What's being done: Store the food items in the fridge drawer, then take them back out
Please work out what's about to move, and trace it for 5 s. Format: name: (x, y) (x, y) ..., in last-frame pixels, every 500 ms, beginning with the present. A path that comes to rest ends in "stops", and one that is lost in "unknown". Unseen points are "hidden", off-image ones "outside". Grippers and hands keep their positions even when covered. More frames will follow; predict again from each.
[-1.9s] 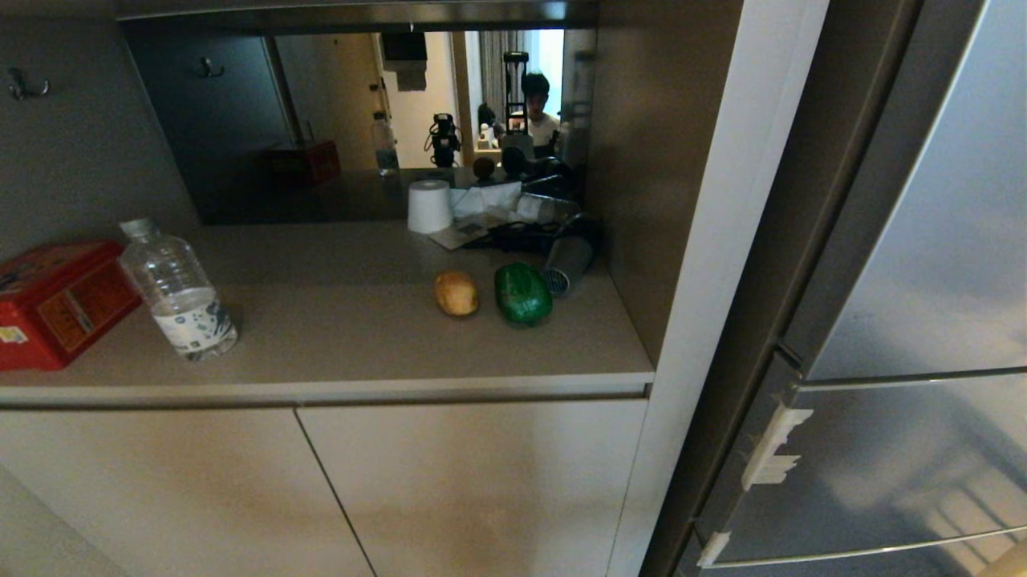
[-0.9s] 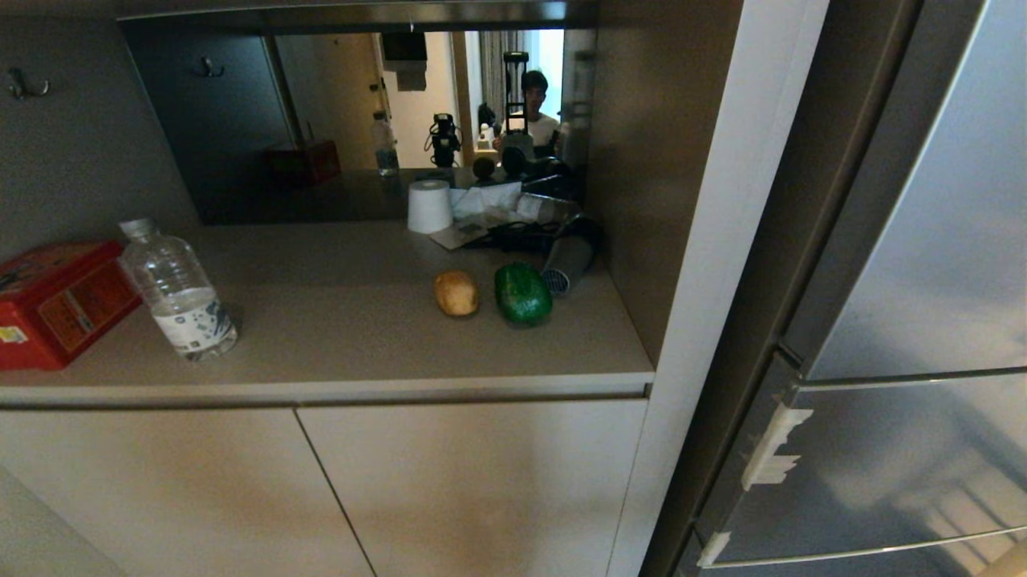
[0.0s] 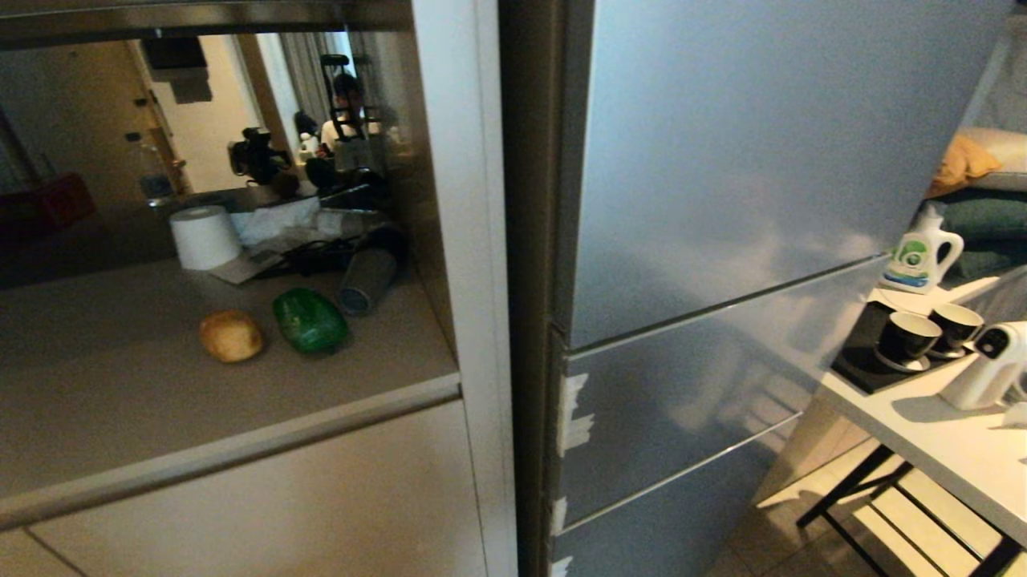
silver middle fridge door: (706, 389) (664, 383) (662, 378) (663, 373) (666, 361) (668, 350) (671, 338) (674, 317) (676, 291) (678, 278) (679, 274)

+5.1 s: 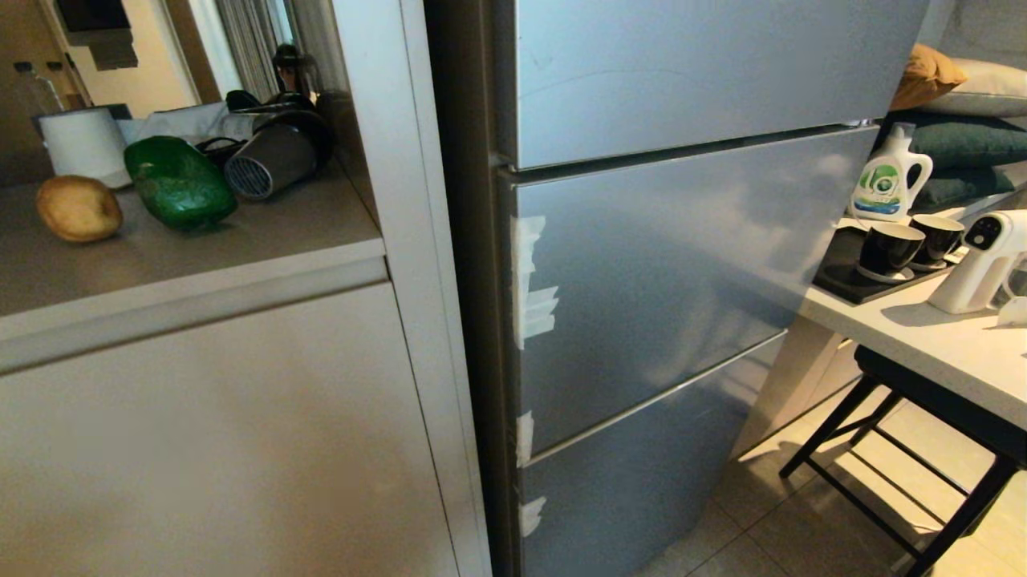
silver middle fridge door: (679, 274) (679, 274) (679, 274) (679, 274) (679, 274) (679, 274) (679, 274) (679, 274) (679, 274) (683, 275) (706, 291)
robot's left gripper: outside outside outside (190, 441) (353, 338) (403, 288) (450, 263) (467, 250) (485, 252) (509, 263) (549, 287)

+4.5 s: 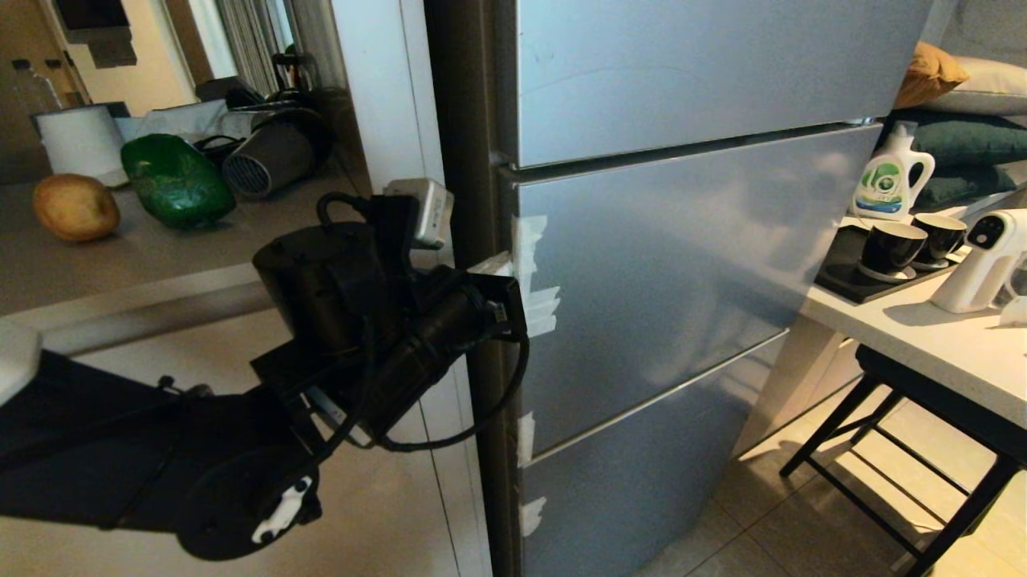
silver middle fridge door: (682, 274) (704, 290) (727, 307) (776, 330) (871, 360) (904, 347) (907, 346) stops
robot's left gripper: (507, 261) (548, 286) (578, 311) (617, 373) (640, 401) (633, 402) (630, 416) (627, 415) (629, 410) stops

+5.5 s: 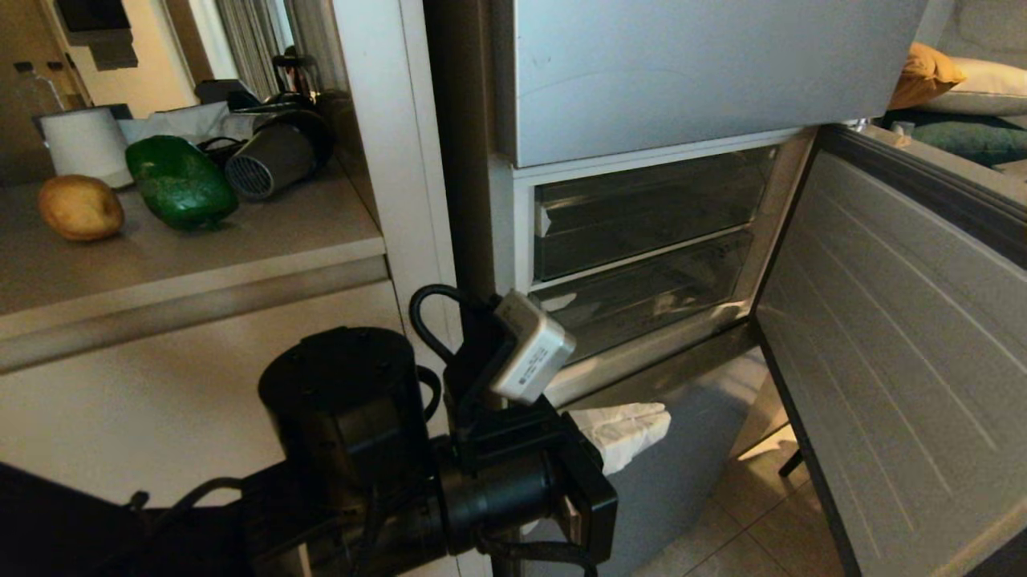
silver middle fridge door: (919, 337) (930, 321) (934, 309) (935, 303) (935, 300) (935, 300) (932, 290) stops
robot's left gripper: (626, 406) (626, 412) (630, 397) (587, 226) (353, 142) outside outside outside outside outside outside

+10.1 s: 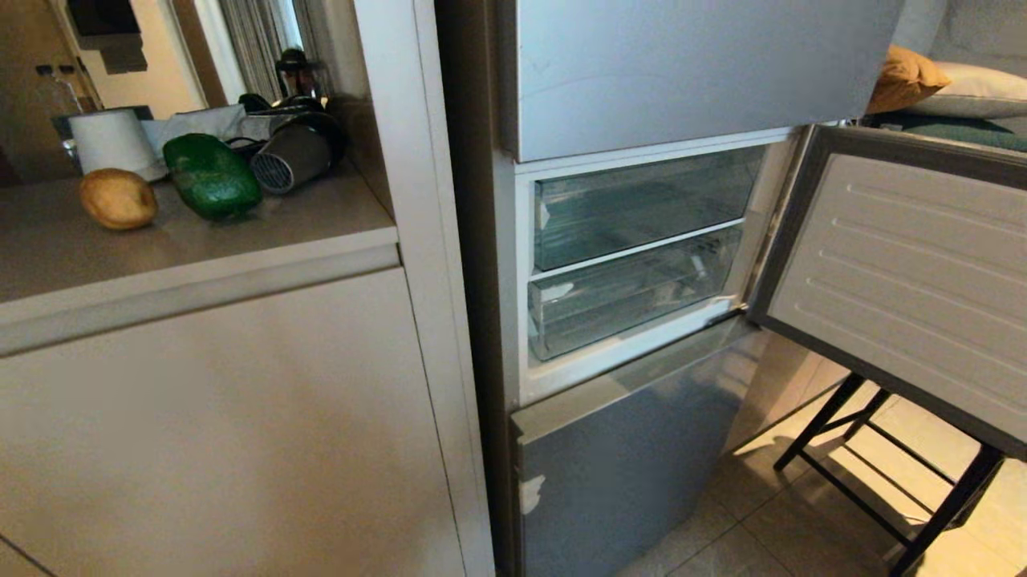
silver middle fridge door: (911, 280) (916, 279) (916, 279) (917, 276) (927, 240) (939, 198) (942, 194) stops
robot's right gripper: outside outside outside outside outside outside outside outside (877, 308) (767, 255) (690, 243)

